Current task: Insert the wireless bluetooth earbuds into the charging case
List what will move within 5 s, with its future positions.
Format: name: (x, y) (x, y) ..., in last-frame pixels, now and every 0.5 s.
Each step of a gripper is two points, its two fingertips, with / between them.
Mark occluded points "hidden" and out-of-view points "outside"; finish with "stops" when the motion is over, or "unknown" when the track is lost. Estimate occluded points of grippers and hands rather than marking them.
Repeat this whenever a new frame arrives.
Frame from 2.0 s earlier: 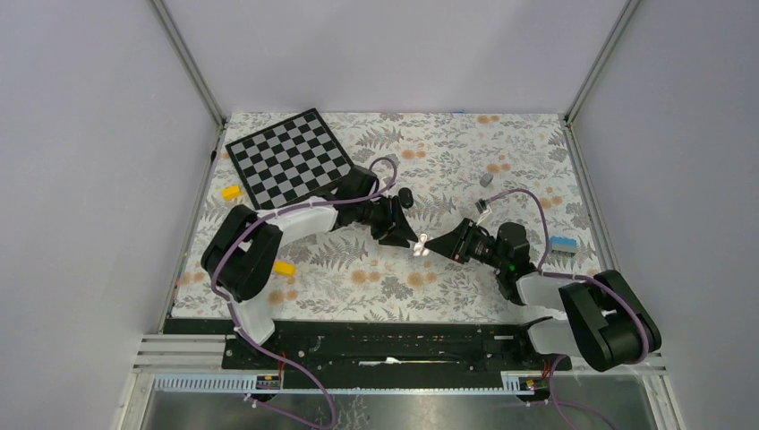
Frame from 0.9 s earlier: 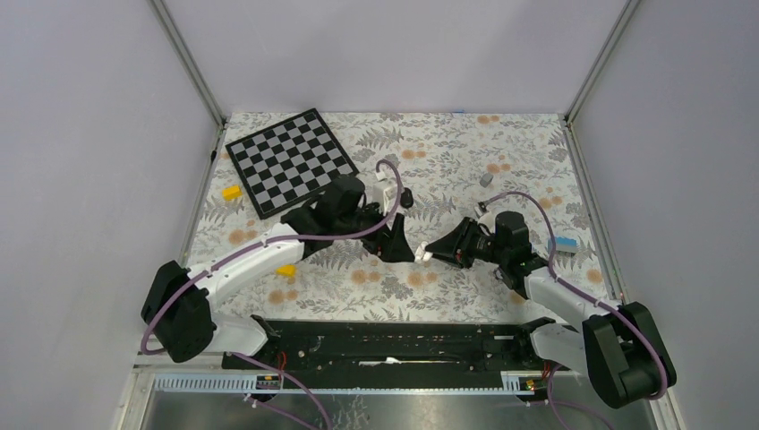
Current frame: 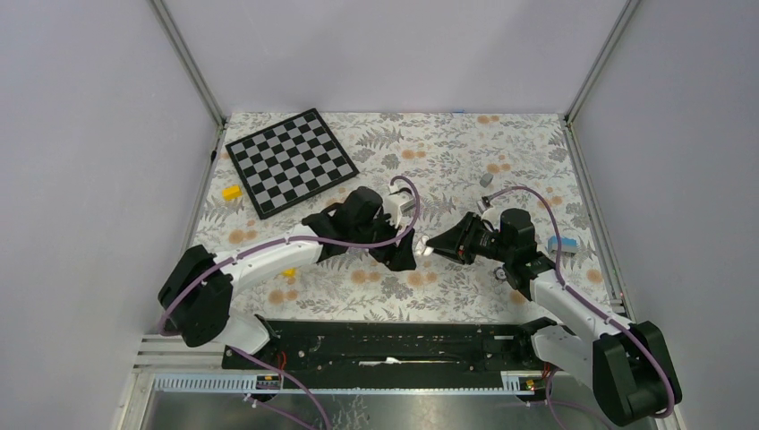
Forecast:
robot's left gripper: (399, 253)/(416, 266) (397, 245)/(413, 257) (393, 242)/(409, 253) (400, 246)/(415, 259) (404, 252)/(419, 264) (401, 245)/(417, 258) (396, 242)/(413, 254) (400, 228)/(418, 239) (392, 235)/(410, 247) (400, 255)/(417, 267) (402, 250)/(420, 263)

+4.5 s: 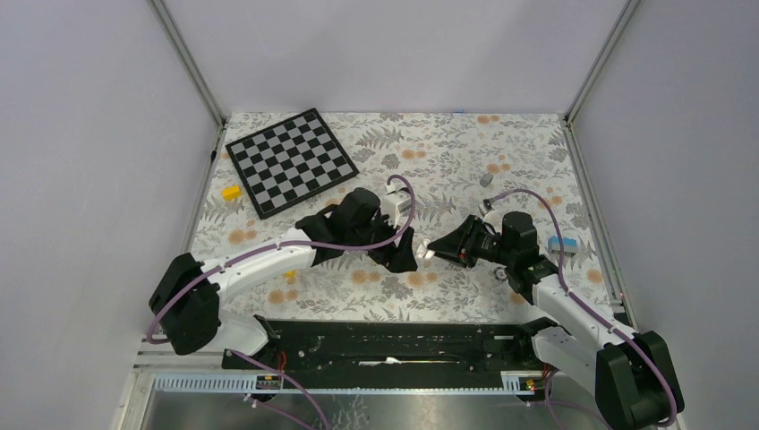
robot's left gripper: (400, 255)/(417, 267) (402, 251)/(419, 263) (401, 248)/(418, 261) (393, 240)/(411, 251) (391, 243)/(408, 255) (395, 249)/(411, 261) (397, 247)/(413, 259) (399, 244)/(415, 256) (396, 238)/(413, 251) (390, 228)/(410, 240) (393, 241)/(413, 238)

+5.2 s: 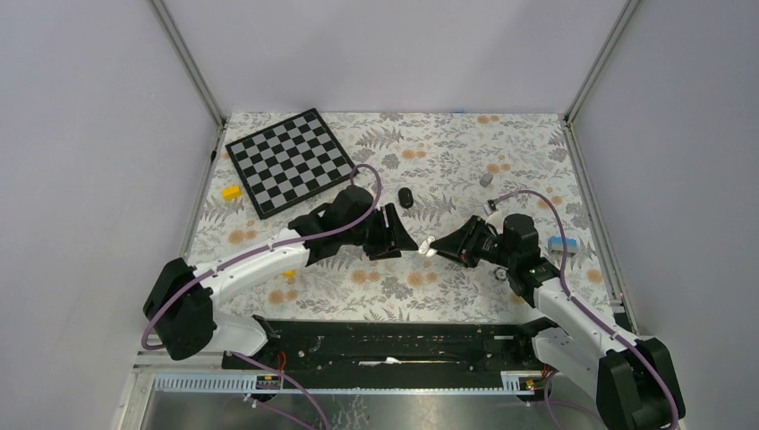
robot's left gripper: (402, 253)/(417, 246) (407, 238)/(419, 226) (406, 247)/(417, 235) (412, 250)/(419, 243) (416, 253)/(421, 248) (419, 251)/(422, 247) (418, 253)/(423, 248) (406, 250)/(417, 244) (413, 257)/(423, 255) stops

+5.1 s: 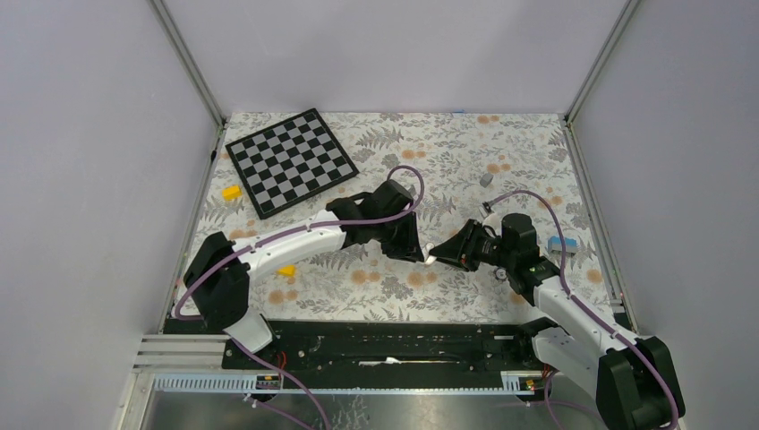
white earbud charging case: (428, 254) (425, 258) (423, 263) stops
robot's left gripper: (418, 259)/(422, 258) (415, 263)/(419, 264) (413, 266)/(417, 268) (413, 263)/(420, 267) (404, 253)/(416, 258) (401, 256)/(413, 256) (410, 266)/(418, 264) (414, 267)/(419, 266) (414, 266)/(418, 265) (406, 261)/(412, 260) (404, 273)/(408, 273)

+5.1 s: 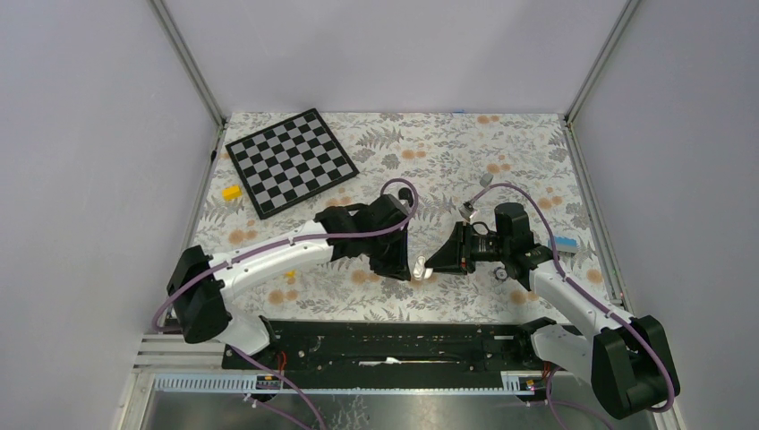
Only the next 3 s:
white earbud charging case: (422, 268) (423, 268) (423, 268) (419, 263) (407, 251) (412, 259) (415, 258)
robot's left gripper: (405, 277)/(409, 277) (409, 274)/(413, 274) (409, 273)/(413, 273) (382, 250)/(386, 250) (350, 231)/(355, 230) (350, 235)/(356, 234) (343, 234)/(359, 231)
robot's right gripper: (425, 265)/(428, 268) (425, 265)/(428, 268) (425, 265)/(428, 268) (421, 260)/(424, 263) (408, 246)/(412, 249) (412, 254)/(419, 260) (428, 237)/(454, 245)

